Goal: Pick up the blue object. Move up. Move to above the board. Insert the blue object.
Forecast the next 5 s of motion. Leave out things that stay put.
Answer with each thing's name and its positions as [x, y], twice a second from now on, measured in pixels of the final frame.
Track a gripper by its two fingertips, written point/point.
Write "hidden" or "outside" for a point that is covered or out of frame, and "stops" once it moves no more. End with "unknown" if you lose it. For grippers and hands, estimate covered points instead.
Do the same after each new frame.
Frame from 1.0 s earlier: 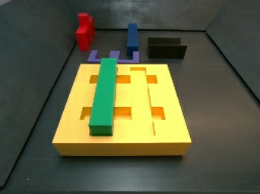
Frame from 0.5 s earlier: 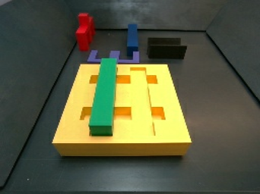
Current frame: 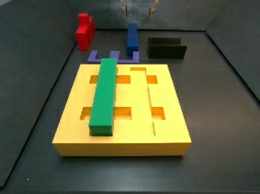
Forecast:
blue rectangular bar: [132, 39] [132, 39] [132, 39] [132, 39] [132, 40] [132, 39] [131, 35] [129, 31] [129, 28] hidden hidden
robot gripper: [126, 18]/[149, 20] [121, 33]/[144, 34] [121, 38]/[144, 39] [121, 36]/[145, 37] [123, 38]/[142, 38] [126, 37]/[139, 37] [126, 33]/[138, 33] [125, 29]/[137, 30] [125, 26]/[137, 27] outside outside

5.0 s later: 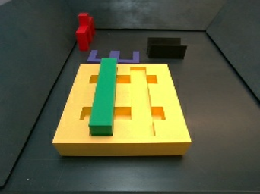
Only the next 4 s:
blue rectangular bar: hidden hidden hidden hidden [150, 20] [147, 61] [146, 83] [140, 91] [142, 96]
robot gripper: outside outside outside outside [135, 17]/[162, 17] [133, 54]/[158, 55] [134, 78]/[157, 79] [129, 86]/[151, 87] [130, 92]/[152, 93]

